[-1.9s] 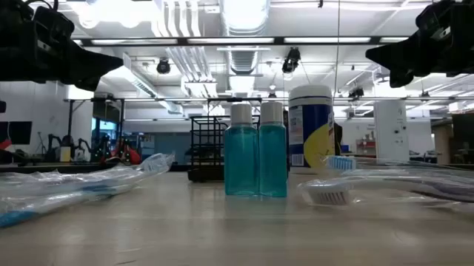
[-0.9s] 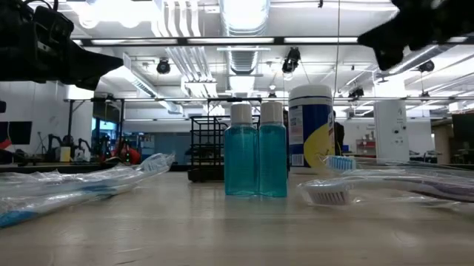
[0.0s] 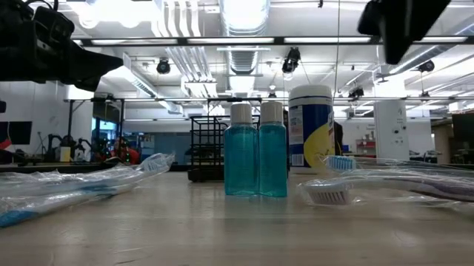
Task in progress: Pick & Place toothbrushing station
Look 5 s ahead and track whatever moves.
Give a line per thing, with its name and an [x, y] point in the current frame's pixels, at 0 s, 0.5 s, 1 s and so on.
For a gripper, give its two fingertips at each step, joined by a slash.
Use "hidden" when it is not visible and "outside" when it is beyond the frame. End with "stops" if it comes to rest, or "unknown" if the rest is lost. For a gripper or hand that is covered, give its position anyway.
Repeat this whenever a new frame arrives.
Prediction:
wrapped blue and white toothbrush: [412, 171] [412, 171] [412, 171] [412, 171] [412, 171] [411, 170] [403, 156] [371, 88] [338, 20] [282, 14] [241, 19]
robot's left gripper: [119, 67]/[118, 67] [118, 67]/[117, 67] [118, 66]/[117, 66] [118, 66]/[117, 66] [117, 60]/[117, 60] [117, 59]/[117, 59] [117, 59]/[117, 59] [117, 58]/[117, 58] [120, 56]/[120, 56] [146, 31]/[146, 30] outside
robot's right gripper: [421, 39]/[399, 63] outside/[473, 115] outside outside outside outside outside [451, 116]/[451, 116] outside [257, 16]/[257, 17] outside

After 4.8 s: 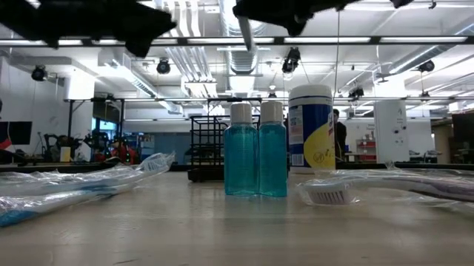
wrapped blue and white toothbrush: [245, 21] [235, 16] [226, 12] [220, 9] [219, 8] [215, 8] [213, 13] [207, 34] [204, 60] [204, 83] [205, 104]
robot's left gripper: [173, 13]/[168, 4] outside outside outside outside outside outside [210, 16]/[209, 15] [216, 56]/[216, 56] [214, 81]/[213, 81] [213, 99]/[213, 99]
robot's right gripper: [233, 7]/[234, 8] outside outside outside outside outside outside outside [374, 6]/[374, 6] stops

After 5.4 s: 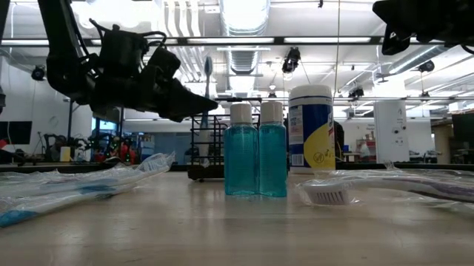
robot's left gripper: [214, 101]/[213, 100] [212, 105]/[211, 104] [215, 101]/[211, 97] [198, 56]/[191, 48] [140, 25]/[135, 22] [123, 62]/[123, 62] [121, 35]/[121, 35] [126, 38]/[126, 38] [131, 74]/[129, 70] [134, 121]/[128, 105] [140, 156]/[138, 160]
robot's right gripper: [374, 7]/[374, 7] [374, 7]/[374, 8] [374, 8]/[374, 8] [374, 8]/[374, 8] [374, 8]/[374, 8] [372, 15]/[372, 15] [371, 18]/[371, 18] [371, 18]/[371, 18] [371, 14]/[371, 14] [376, 11]/[376, 12] [376, 15]/[375, 16]

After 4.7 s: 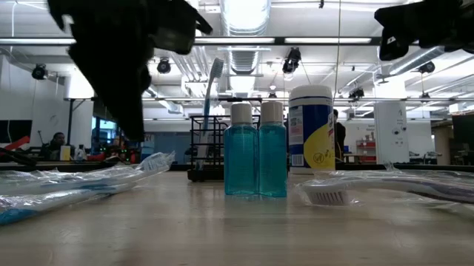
wrapped blue and white toothbrush: [84, 192] [84, 192] [80, 197] [91, 170] [98, 123] [92, 27] [116, 27] [111, 50] [126, 42] [161, 28] [193, 33]
robot's left gripper: [145, 134]/[144, 130] [143, 161]/[142, 165] [146, 181]/[144, 188] [149, 185]/[149, 186] [171, 121]/[171, 121] outside outside [114, 4]/[114, 4] outside outside outside

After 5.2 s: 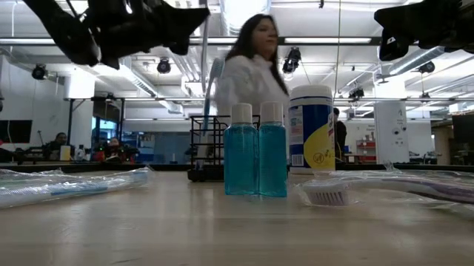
wrapped blue and white toothbrush: [204, 38] [213, 70] [212, 90] [211, 100] [210, 110] [210, 114] [211, 115] [216, 114] stops
robot's left gripper: [202, 10]/[202, 10] [214, 40]/[214, 40] [220, 62]/[220, 62] [213, 71]/[213, 71] [211, 85]/[211, 85] [211, 93]/[211, 93] [212, 100]/[210, 100] [213, 89]/[210, 86] [184, 18]/[178, 9] outside [127, 30]/[127, 30]

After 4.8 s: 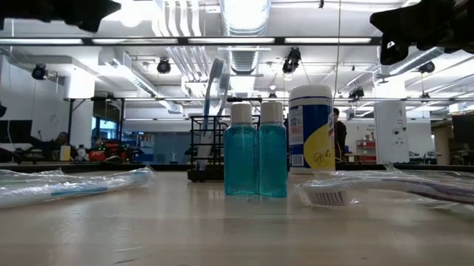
robot's left gripper: [124, 16]/[123, 16] [125, 56]/[125, 56] [119, 71]/[119, 71] stops
robot's right gripper: [371, 18]/[371, 18] [368, 22]/[368, 22] [367, 24]/[367, 24] [363, 24]/[363, 24] [369, 55]/[369, 55] [409, 80]/[397, 88] [465, 122]/[439, 126] [453, 127]/[436, 132] outside outside outside

